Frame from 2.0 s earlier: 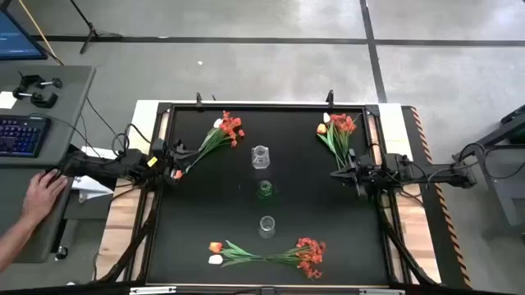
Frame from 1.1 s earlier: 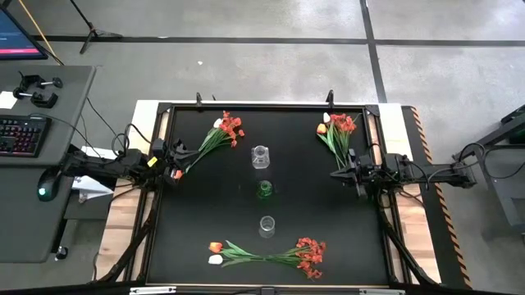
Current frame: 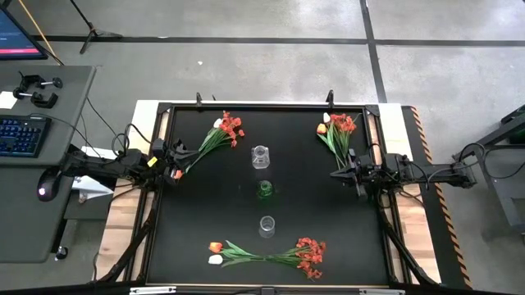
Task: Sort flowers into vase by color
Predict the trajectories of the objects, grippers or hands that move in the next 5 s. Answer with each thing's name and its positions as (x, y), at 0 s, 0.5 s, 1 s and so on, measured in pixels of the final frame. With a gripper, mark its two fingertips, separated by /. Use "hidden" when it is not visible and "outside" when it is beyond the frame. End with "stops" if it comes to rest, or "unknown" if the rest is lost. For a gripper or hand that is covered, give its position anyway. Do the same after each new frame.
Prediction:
left gripper: (199, 151)/(199, 153) (199, 151)/(199, 153) (199, 151)/(199, 153) (199, 151)/(199, 153) (199, 151)/(199, 153) (199, 151)/(199, 153) (195, 147)/(196, 150) (203, 147)/(203, 149) (214, 143)/(218, 150) (210, 141)/(219, 150) (209, 141)/(217, 149)

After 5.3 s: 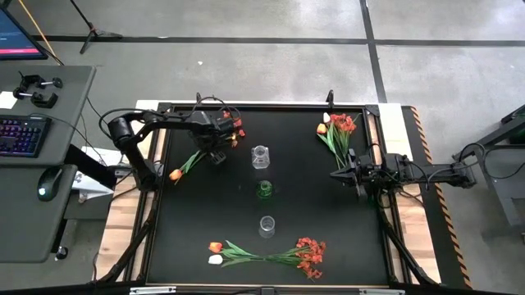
red flower bunch: (219, 138) (232, 122) (245, 105) (261, 99) (254, 110) (252, 116) (253, 116) (255, 118) (259, 125) stops
left gripper: (208, 142)/(216, 149) (226, 132)/(231, 138) (244, 123)/(247, 127) (262, 123)/(262, 126) (257, 133)/(258, 136) (258, 136)/(258, 139) (256, 135)/(257, 138) (254, 134)/(256, 139) (246, 135)/(252, 145) (228, 138)/(231, 147) (223, 120)/(229, 127)
right gripper: (331, 173)/(331, 175) (331, 173)/(331, 175) (331, 173)/(331, 175) (331, 173)/(331, 175) (331, 173)/(331, 175) (331, 173)/(331, 175) (331, 173)/(331, 175) (331, 173)/(331, 175) (331, 173)/(331, 175) (333, 170)/(333, 173) (342, 156)/(342, 161)

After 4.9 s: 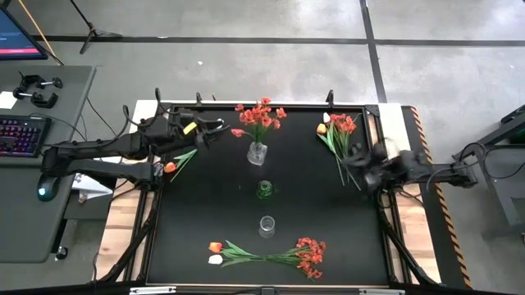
red flower bunch: (342, 138) (342, 138) (342, 138) (342, 138) (343, 134) (346, 113) (350, 93) (317, 104) (275, 123) (248, 136) (247, 129)
left gripper: (223, 120)/(230, 127) (221, 117)/(227, 125) (224, 122)/(226, 130) (223, 124)/(224, 132) (218, 121)/(219, 129) (214, 114)/(215, 123) (210, 108)/(212, 118) (207, 103)/(209, 114) (205, 99)/(207, 110) (197, 95)/(199, 106) (184, 93)/(186, 104)
right gripper: (340, 160)/(340, 163) (349, 141)/(347, 151) (349, 143)/(340, 149) (348, 145)/(337, 147) (346, 142)/(341, 144) (349, 125)/(345, 127) (351, 108)/(348, 111) (319, 118)/(317, 120) (279, 134)/(278, 137) (253, 143)/(253, 147) (252, 136)/(252, 139)

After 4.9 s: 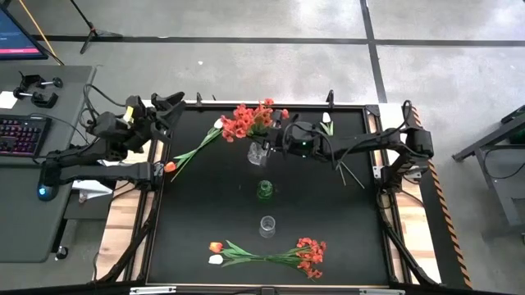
left gripper: (183, 93)/(185, 103) (187, 95)/(189, 106) (189, 96)/(191, 107) (189, 96)/(191, 107) (190, 97)/(193, 108) (197, 116)/(199, 126) (213, 166)/(209, 177) (235, 239)/(230, 250) (260, 248)/(256, 262) (265, 250)/(264, 262) (267, 253)/(267, 260)
right gripper: (253, 136)/(252, 139) (251, 136)/(250, 139) (253, 136)/(252, 139) (267, 141)/(262, 153) (291, 159)/(285, 173) (306, 190)/(305, 204) (309, 232)/(317, 246) (316, 241)/(324, 254) (314, 240)/(321, 252) stops

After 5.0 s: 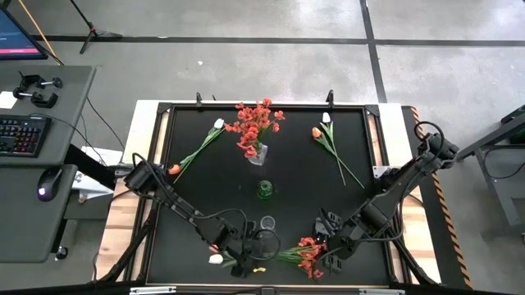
red flower bunch: (296, 256) (296, 257) (295, 262) (284, 264) (273, 205) (267, 149) (278, 136) (287, 137) (285, 136) (300, 141) (301, 153)
left gripper: (267, 253)/(267, 260) (267, 255)/(267, 258) (267, 256)/(266, 259) (245, 252)/(243, 256) (233, 213)/(232, 216) (240, 184)/(240, 187) (253, 176)/(253, 179) (258, 174)/(258, 177) (260, 172)/(260, 177) (244, 171)/(248, 180) (217, 188)/(220, 197)
right gripper: (313, 240)/(320, 252) (313, 240)/(320, 252) (313, 240)/(320, 252) (313, 237)/(320, 251) (314, 204)/(316, 220) (293, 178)/(291, 192) (268, 167)/(265, 179) (268, 166)/(264, 175) (267, 164)/(265, 168) (281, 165)/(279, 168) (290, 176)/(288, 179)

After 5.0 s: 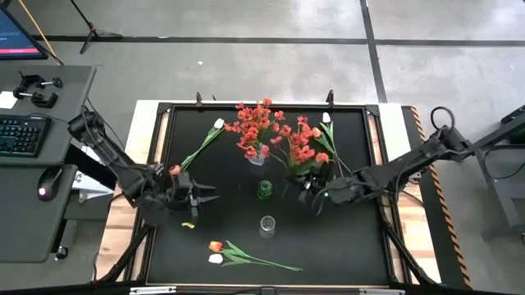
red flower bunch: (301, 153) (307, 124) (295, 117) (276, 118) (274, 121) (278, 121) (280, 118) (278, 120) (272, 123) (267, 126) (267, 127)
left gripper: (217, 188)/(220, 197) (238, 181)/(238, 190) (239, 160)/(241, 168) (235, 152)/(237, 160) stops
right gripper: (290, 176)/(288, 179) (286, 141)/(285, 144) (276, 133)/(275, 136) (266, 134)/(264, 137) (265, 138)/(264, 142) (268, 138)/(267, 141) (272, 135)/(271, 138) (274, 133)/(272, 137) (269, 137)/(267, 140) (265, 139)/(263, 143) (266, 140)/(263, 144)

